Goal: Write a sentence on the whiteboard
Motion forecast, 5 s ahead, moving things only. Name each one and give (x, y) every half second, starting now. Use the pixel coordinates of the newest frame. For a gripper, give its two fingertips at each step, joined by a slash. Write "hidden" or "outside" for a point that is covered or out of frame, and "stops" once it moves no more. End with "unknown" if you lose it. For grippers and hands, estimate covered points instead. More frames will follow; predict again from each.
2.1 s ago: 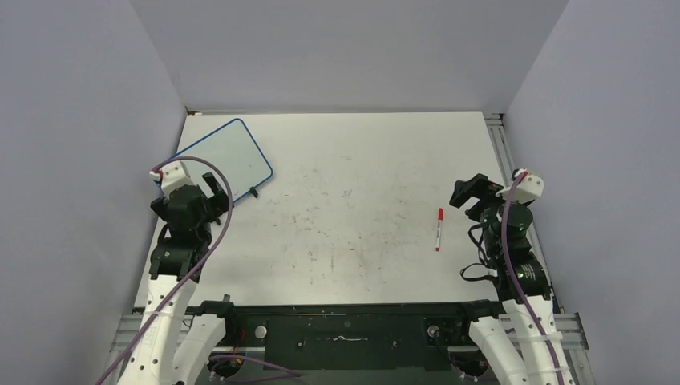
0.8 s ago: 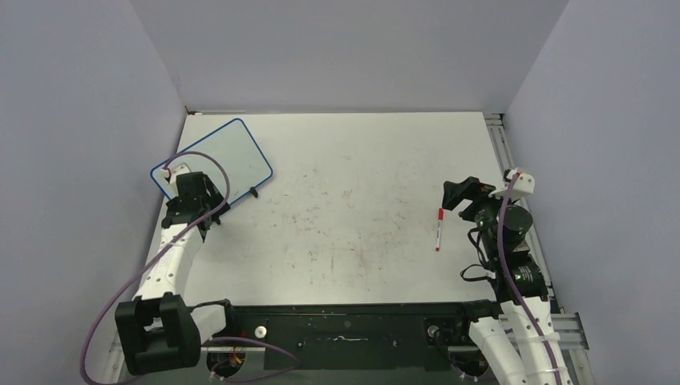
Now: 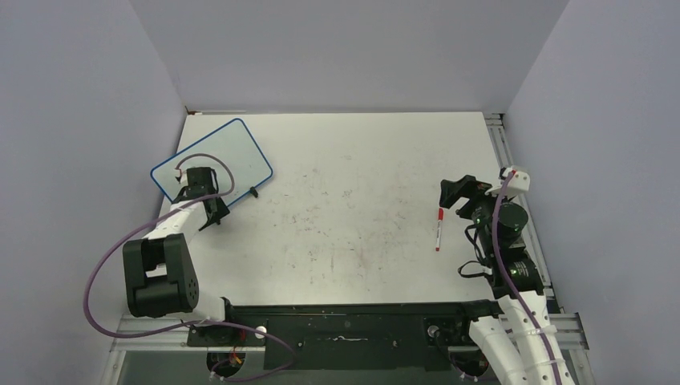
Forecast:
blue-framed whiteboard: (212, 172) (212, 172) (212, 172) (212, 172) (219, 169) (244, 165) (267, 169) (281, 172) (286, 173) stops
robot's left gripper: (206, 223)/(219, 215) (209, 223)/(218, 217) (211, 223)/(218, 219) (213, 221)/(217, 219) (217, 217)/(222, 215) (235, 212)/(240, 211) (251, 212)/(256, 212) (263, 215)/(268, 215) (267, 216)/(272, 216) (269, 215)/(273, 215) (268, 217)/(279, 218)

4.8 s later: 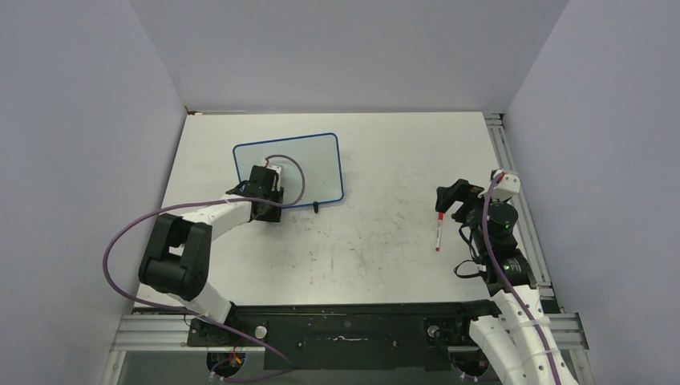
blue-framed whiteboard: (289, 173) (289, 173) (289, 173) (289, 173) (289, 173) (287, 173) (284, 181) (288, 188) (304, 198) stops
robot's left gripper: (268, 216)/(278, 217) (267, 219)/(278, 219) (263, 212)/(273, 211) (265, 209)/(272, 207) (266, 210)/(271, 209) (266, 211)/(271, 210) (265, 222)/(270, 220) (272, 230)/(276, 228) (285, 239)/(290, 238) (281, 239)/(300, 234) (281, 207)/(309, 207)

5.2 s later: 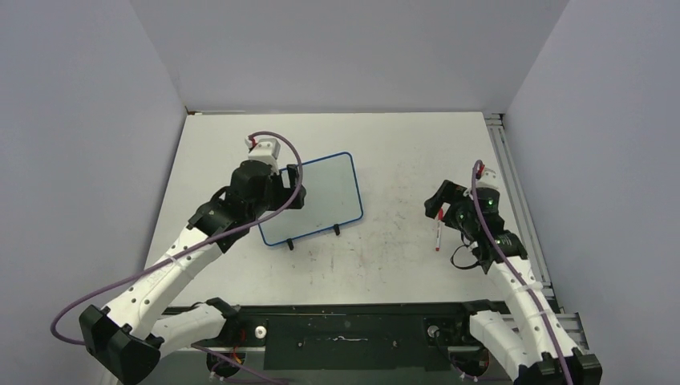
white marker pen: (439, 231) (439, 231) (439, 231) (429, 226) (415, 219) (378, 244) (356, 282) (353, 291) (350, 288) (350, 270) (350, 263)
red marker cap: (440, 214) (440, 214) hidden hidden (411, 199) (368, 225) (339, 266) hidden hidden hidden hidden
robot's left gripper: (275, 190)/(304, 190) (261, 181)/(289, 184) (260, 178)/(288, 182) (261, 179)/(289, 184) (283, 186)/(308, 199) (324, 231)/(337, 261) (330, 255)/(336, 289) (334, 272)/(335, 294) (330, 286)/(330, 289) (329, 268)/(330, 273) (334, 269)/(335, 274)
robot's right gripper: (427, 203)/(455, 212) (428, 223)/(453, 233) (433, 235)/(448, 239) (434, 234)/(438, 235) (416, 225)/(420, 225) (378, 251)/(382, 250) (358, 287)/(361, 285) (352, 297)/(355, 295) (349, 293)/(352, 290) (347, 267)/(367, 252) (340, 266)/(356, 253)

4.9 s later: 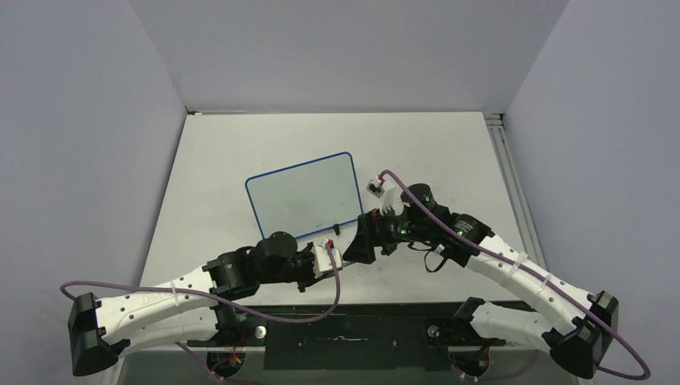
white marker pen: (351, 262) (350, 269) (351, 269) (351, 268) (353, 263) (356, 260) (359, 257) (368, 253) (382, 244) (397, 222) (415, 206)
robot's left gripper: (333, 268)/(334, 273) (336, 273)/(337, 278) (337, 275)/(338, 279) (338, 272)/(339, 277) (342, 265)/(343, 269) (346, 261)/(347, 266) (348, 259)/(349, 263) (337, 265)/(338, 270) (331, 261)/(332, 266) (307, 242)/(310, 245) (262, 232)/(265, 232)
robot's right gripper: (344, 258)/(361, 245) (343, 272)/(351, 264) (346, 273)/(348, 270) (348, 270)/(350, 267) (353, 263)/(355, 260) (357, 260)/(359, 257) (360, 257)/(362, 254) (370, 250)/(372, 247) (382, 244)/(385, 241) (393, 222)/(397, 220) (413, 203)/(418, 202)

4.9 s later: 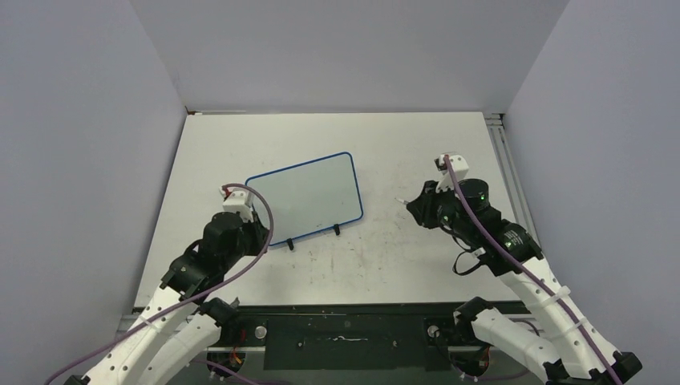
white marker pen: (413, 207) (429, 195) stops
robot's left gripper: (266, 232)/(270, 232) (245, 235)/(249, 234) (244, 247)/(248, 245) (247, 252)/(251, 250) (242, 255)/(256, 247) (230, 242)/(256, 229) (263, 227)/(286, 227) (291, 238)/(309, 237) (282, 248)/(295, 246) (283, 247)/(295, 244) (287, 245)/(292, 243)
robot's right gripper: (409, 205)/(414, 204) (424, 194)/(428, 194) stops

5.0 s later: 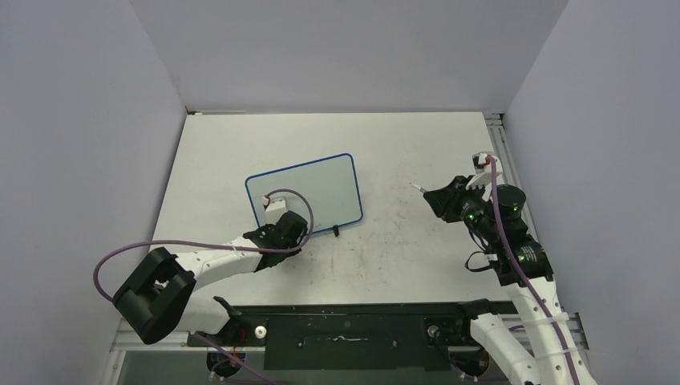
blue-framed whiteboard: (305, 199) (305, 200) (307, 205) (315, 212) (322, 219) stops
white marker pen: (427, 196) (427, 196) (427, 197) (427, 197) (427, 198) (427, 198) (427, 198) (427, 198) (422, 188) (386, 197) (344, 215)
robot's left gripper: (287, 245)/(292, 243) (287, 246)/(292, 245) (291, 253)/(296, 251) (297, 261)/(303, 260) (306, 268)/(311, 267) (304, 271)/(321, 269) (300, 269)/(328, 267) (305, 220)/(336, 224) (260, 179)/(287, 176) (252, 205)/(268, 200) (260, 209)/(270, 207)
robot's right gripper: (426, 194)/(430, 193) (426, 194)/(430, 193) (425, 195)/(429, 195) (425, 197)/(429, 196) (425, 197)/(429, 196) (425, 197)/(429, 196) (425, 197)/(429, 196) (425, 197)/(429, 197) (424, 190)/(428, 189) (389, 194)/(392, 192) (319, 232)/(323, 229)

